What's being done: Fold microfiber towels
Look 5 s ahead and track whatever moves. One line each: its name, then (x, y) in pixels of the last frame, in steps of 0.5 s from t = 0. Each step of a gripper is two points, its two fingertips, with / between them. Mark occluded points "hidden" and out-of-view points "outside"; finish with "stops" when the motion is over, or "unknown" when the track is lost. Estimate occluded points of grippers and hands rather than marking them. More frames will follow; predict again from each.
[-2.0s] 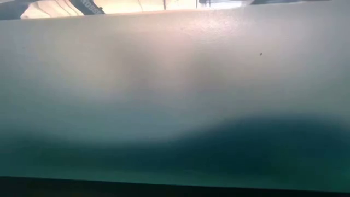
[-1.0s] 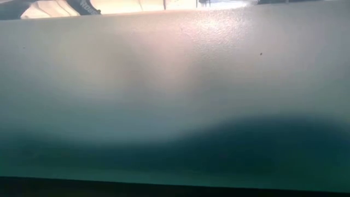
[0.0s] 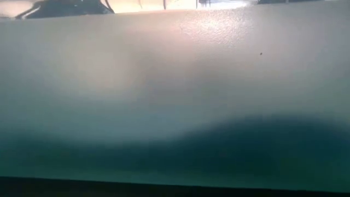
translucent plastic bin: (175, 99) (168, 100) (168, 100) (166, 103) (167, 103) (167, 102) (167, 102) (164, 102) (164, 97) (166, 99) (168, 101)

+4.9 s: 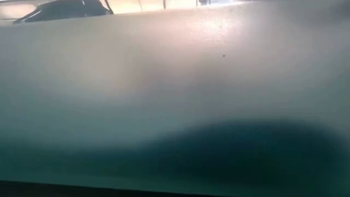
translucent plastic bin: (167, 101) (172, 99) (172, 97) (173, 95) stops

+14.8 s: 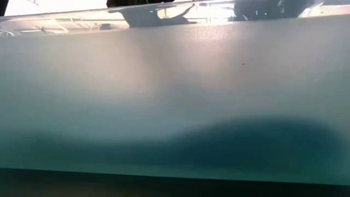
green microfiber towel: hidden hidden hidden hidden hidden hidden hidden (192, 72) (173, 49) (171, 40) (186, 57)
left gripper: outside outside outside outside outside outside outside (167, 66)/(171, 66) (140, 47)/(144, 47) (114, 45)/(118, 45) (87, 68)/(92, 68)
right gripper: outside outside outside outside outside outside outside (212, 60)/(216, 60) (195, 34)/(199, 34) (205, 13)/(210, 13) (241, 5)/(245, 5)

